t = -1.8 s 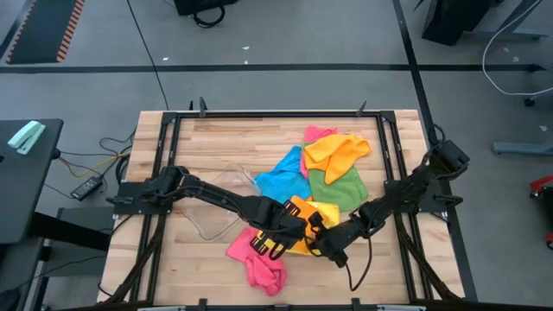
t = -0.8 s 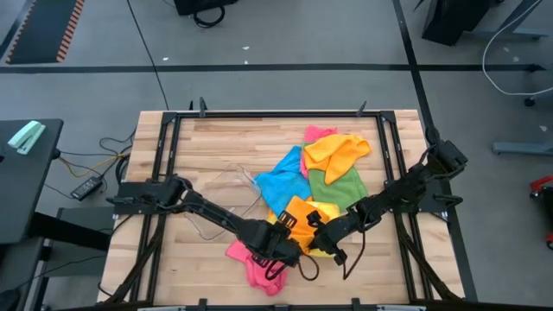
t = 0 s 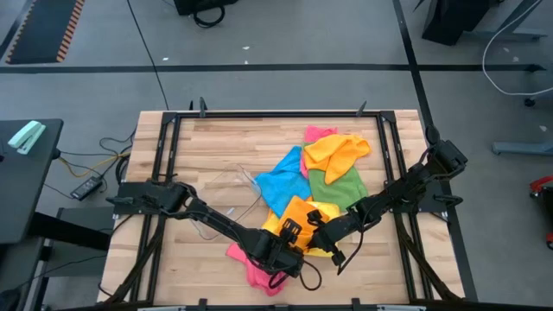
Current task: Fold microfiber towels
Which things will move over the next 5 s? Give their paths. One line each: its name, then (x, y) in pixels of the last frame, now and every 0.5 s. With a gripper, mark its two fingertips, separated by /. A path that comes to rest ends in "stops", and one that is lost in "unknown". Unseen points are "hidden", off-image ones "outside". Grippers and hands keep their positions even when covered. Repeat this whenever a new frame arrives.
robot's left gripper: (293, 237)/(287, 247) (292, 235)/(288, 241) (288, 236)/(287, 237) (288, 242)/(287, 243) (298, 225)/(297, 226) (304, 221)/(303, 222) (306, 210)/(305, 211) (308, 206)/(305, 212) (307, 214)/(302, 224) (302, 216)/(297, 225) (301, 216)/(297, 224)
robot's right gripper: (307, 248)/(307, 247) (307, 248)/(307, 248) (313, 248)/(310, 241) (308, 230)/(307, 224) (307, 233)/(306, 228) (319, 223)/(318, 218) (325, 219)/(324, 215) (331, 219)/(331, 214) (325, 225)/(324, 221) stops

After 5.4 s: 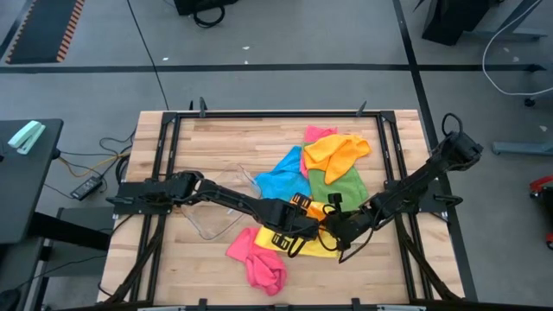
folded orange towel: (311, 219) (307, 216) (306, 215) (306, 215) (306, 214) (307, 214) (306, 215) (304, 216) (301, 217) (285, 222) (259, 222)
robot's left gripper: (301, 217)/(297, 225) (300, 221)/(296, 228) (304, 221)/(299, 231) (309, 213)/(301, 225) (306, 209)/(300, 218) (303, 212)/(302, 214) (304, 213)/(301, 218) (306, 213)/(304, 217) (302, 213)/(301, 215) (287, 217)/(286, 217) (250, 227)/(249, 228)
robot's right gripper: (319, 223)/(319, 222) (322, 212)/(322, 211) (322, 209)/(322, 207) (320, 209)/(320, 206) (321, 208)/(321, 205) (322, 211)/(322, 208) stops

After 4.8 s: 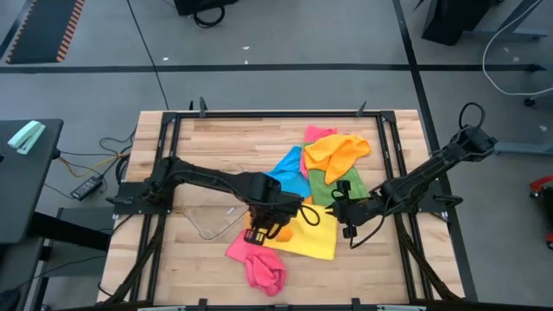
folded orange towel: (269, 227) (245, 214) (225, 199) (218, 197) (218, 205) (217, 213) (210, 216) (215, 214) (219, 211) (224, 207) (227, 205)
clear plastic container: (221, 201) (221, 201) (221, 201) (221, 201) (221, 202) (221, 203) (214, 212) (218, 208) (221, 206) stops
robot's left gripper: (264, 224)/(264, 225) (241, 221)/(241, 222) (217, 190)/(217, 191) (213, 193)/(213, 193) (214, 201)/(214, 201) (214, 210)/(214, 211) (204, 217)/(203, 217) (214, 214)/(211, 218) (226, 204)/(221, 213) (244, 189)/(240, 197) (248, 189)/(248, 192)
robot's right gripper: (326, 212)/(326, 209) (325, 212)/(325, 209) (316, 205)/(315, 202) (308, 205)/(307, 203) (307, 206)/(306, 203) (308, 212)/(308, 210) (309, 217)/(308, 214) (309, 216)/(308, 214) (309, 216)/(308, 214) (308, 212)/(307, 209) (300, 210)/(300, 207)

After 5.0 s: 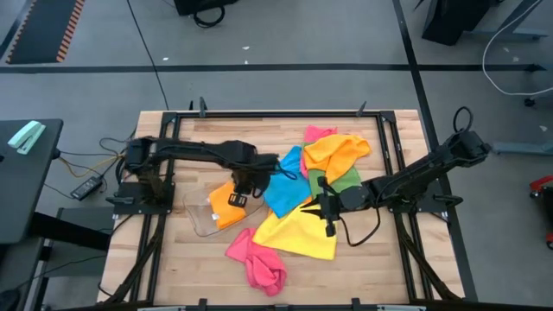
folded orange towel: (227, 205) (227, 206) (227, 206) (222, 209) (216, 212) stops
robot's left gripper: (248, 189)/(248, 192) (248, 190)/(248, 191) (243, 198)/(243, 199) (231, 204)/(231, 204) (224, 208)/(224, 208) (230, 208)/(230, 209) (227, 201)/(227, 202) (247, 208)/(246, 210) (266, 207)/(264, 213) (266, 197)/(265, 201) (260, 197)/(259, 200)
robot's right gripper: (300, 210)/(300, 207) (300, 208)/(300, 205) (300, 208)/(299, 205) (299, 207)/(299, 204) (299, 208)/(299, 205) (299, 208)/(298, 205) (299, 209)/(298, 206) (299, 209)/(298, 206) (299, 208)/(299, 202) (295, 187)/(297, 179) (292, 173)/(294, 167)

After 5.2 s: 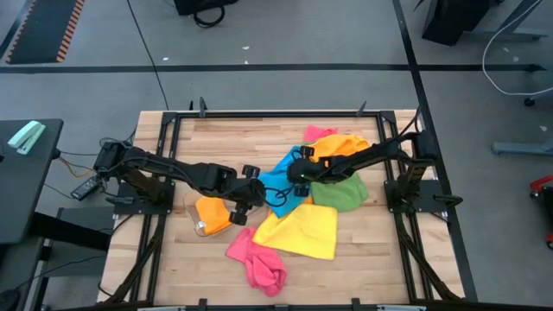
pink towel: (316, 147) (316, 147) (316, 147) (316, 147) (314, 149) (310, 152) (298, 159) (300, 181) (306, 201) (310, 203) (312, 203)
robot's left gripper: (259, 197)/(259, 200) (256, 196)/(255, 198) (252, 185)/(252, 186) (251, 185)/(251, 186) (251, 186)/(251, 186) (249, 186)/(249, 186) (254, 180)/(254, 182) (256, 179)/(256, 182) stops
robot's right gripper: (292, 172)/(293, 167) (296, 174)/(296, 172) (293, 174)/(293, 171) (292, 176)/(293, 167) (302, 175)/(301, 175) (299, 174)/(299, 174) (299, 148)/(299, 148) (300, 182)/(300, 181) (327, 217)/(327, 216) (340, 221)/(341, 214) (342, 220)/(345, 212)

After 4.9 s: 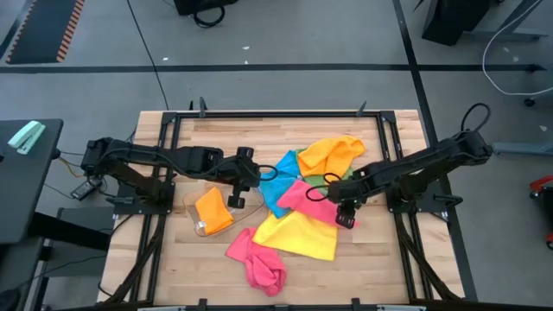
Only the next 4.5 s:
pink towel: (312, 203) (312, 203) (311, 202) (323, 206) (322, 213) (319, 219) (321, 226) (326, 229) (328, 246) (329, 245)
robot's left gripper: (259, 180)/(259, 182) (259, 180)/(259, 182) (287, 186)/(286, 189) (309, 186)/(306, 195) (325, 202)/(320, 213) (327, 215)/(321, 223) (317, 229)/(312, 234) (316, 234)/(312, 237) (324, 259)/(323, 260) (322, 246)/(317, 252)
robot's right gripper: (340, 216)/(342, 208) (348, 228)/(350, 221) (354, 220)/(354, 220) (353, 201)/(353, 201) (337, 215)/(337, 214) (327, 218)/(327, 218) (333, 221)/(333, 220) (339, 219)/(339, 218) (347, 239)/(347, 239) (346, 245)/(347, 245)

